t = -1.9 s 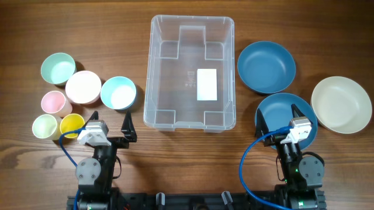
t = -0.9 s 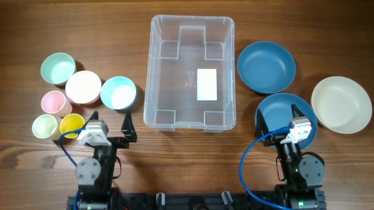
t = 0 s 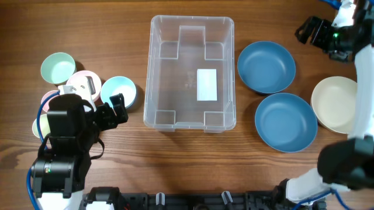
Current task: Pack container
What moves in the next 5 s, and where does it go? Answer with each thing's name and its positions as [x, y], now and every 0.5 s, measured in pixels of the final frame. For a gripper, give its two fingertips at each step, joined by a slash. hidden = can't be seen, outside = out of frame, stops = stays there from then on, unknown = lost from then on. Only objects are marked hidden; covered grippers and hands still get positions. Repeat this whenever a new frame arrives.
large blue bowl: [266, 67] [266, 67] [266, 67] [266, 67] [267, 59] [273, 25] [231, 36] [184, 61] [186, 72] stops
robot's right gripper: [297, 33]/[324, 45] [286, 49]/[310, 60] [281, 59]/[305, 69] [286, 65]/[295, 68] [294, 67]/[294, 67] [314, 31]/[314, 31] [212, 45]/[212, 45] [208, 46]/[217, 47] [290, 42]/[316, 65] [305, 111]/[322, 138] [291, 128]/[300, 145]

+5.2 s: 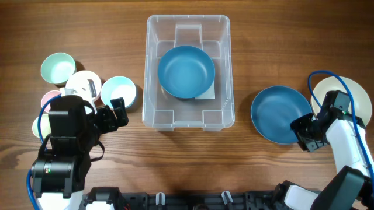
large blue bowl: [282, 115] [279, 89] [256, 39] [199, 48] [187, 59] [189, 73] stops
large cream bowl: [341, 105] [344, 105] [344, 105] [344, 105] [344, 105] [344, 105] [344, 105] [344, 105] [320, 89] [234, 48] [190, 63]
robot's right gripper: [292, 130]/[298, 142] [295, 123]/[295, 124] [280, 41]/[280, 41] [234, 49]/[234, 49] [206, 53]/[222, 56] [305, 42]/[326, 68] [348, 108]/[355, 137] [334, 124]/[336, 136] [330, 117]/[330, 117] [254, 41]/[254, 41] [218, 59]/[219, 59]

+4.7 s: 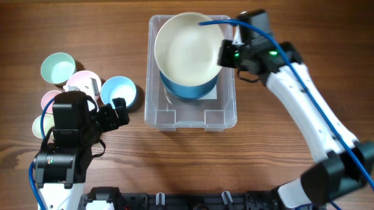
large cream bowl: [189, 50] [190, 71] [190, 71] [190, 71] [190, 71] [190, 71] [190, 71] [190, 70] [191, 70] [190, 68] [188, 65]
small light blue bowl: [119, 93] [119, 93] [119, 93] [119, 93] [116, 91] [111, 76] [134, 74] [170, 99] [185, 108] [190, 108] [191, 108]
robot's left gripper: [92, 109]/[123, 102] [92, 109]/[123, 102] [92, 109]/[124, 101] [101, 77]/[129, 69] [126, 91]/[136, 88] [132, 79]/[132, 79] [169, 72]/[169, 72] [188, 103]/[190, 104] [197, 86]/[201, 88] [193, 69]/[193, 69] [178, 39]/[178, 39]
robot's right gripper: [222, 54]/[222, 54] [209, 57]/[228, 59] [284, 46]/[311, 66] [285, 79]/[310, 98] stops

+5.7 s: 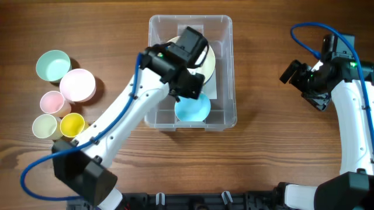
small light blue bowl: [192, 108] [192, 107] [191, 106] [191, 106] [192, 106] [199, 106] [206, 106] [200, 106] stops
small pale pink bowl: [78, 85] [78, 85] [78, 85] [78, 85] [78, 85] [78, 85] [78, 85] hidden [86, 79] [109, 61] [191, 93]
robot's left gripper: [190, 89]/[190, 89] [180, 100]/[194, 105] [173, 93]/[185, 98] [177, 101]/[177, 101] [176, 99]/[176, 99] [178, 105]/[178, 105] [180, 98]/[187, 100] [80, 78]/[104, 69] [99, 88]/[105, 86] [129, 59]/[129, 59] [206, 102]/[206, 102]

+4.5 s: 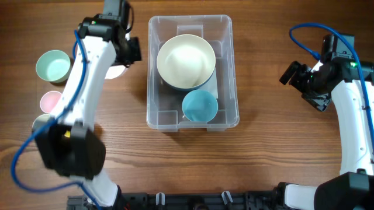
small pale pink bowl: [109, 61] [191, 93] [200, 106] [200, 106] [200, 106] [200, 106] [200, 106] hidden hidden hidden hidden
small mint green bowl: [54, 67] [54, 67] [54, 67] [54, 67] [58, 67] [70, 69] [145, 62] [191, 98] [200, 105] stops
yellow cup: [75, 126] [75, 126] [75, 126] [75, 126] [75, 126] [75, 126] hidden [75, 126] [75, 126] [75, 126] [90, 108]
robot's left gripper: [129, 59]/[129, 59] [206, 102]/[206, 102] [190, 93]/[209, 103] [53, 47]/[76, 34] [73, 63]/[81, 59] [86, 62]/[86, 62] [196, 79]/[196, 79] [217, 105]/[224, 110] [109, 62]/[133, 60] [83, 124]/[100, 112] [94, 115]/[94, 115]

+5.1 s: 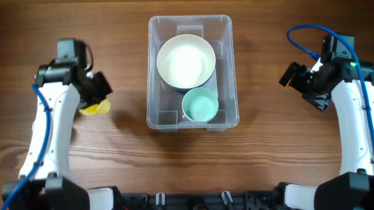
yellow cup: [94, 103] [150, 103] [166, 104] stops
pink cup: hidden [56, 104] [56, 104] [56, 104] [60, 105] [68, 88] [127, 89] [165, 100] stops
pale green cup: [48, 127] [48, 127] [48, 127] [48, 127] [48, 127] hidden [48, 127] [48, 127] [51, 127] [55, 128] [58, 128]
robot's left gripper: [101, 98]/[101, 98] [177, 95]/[177, 95] [169, 102]/[180, 105] [38, 85]/[56, 72] [71, 104]/[76, 101] [68, 90]/[68, 90] [169, 83]/[170, 83] [164, 99]/[183, 103] [36, 116]/[50, 98] [54, 129]/[61, 120] [72, 100]/[72, 100]

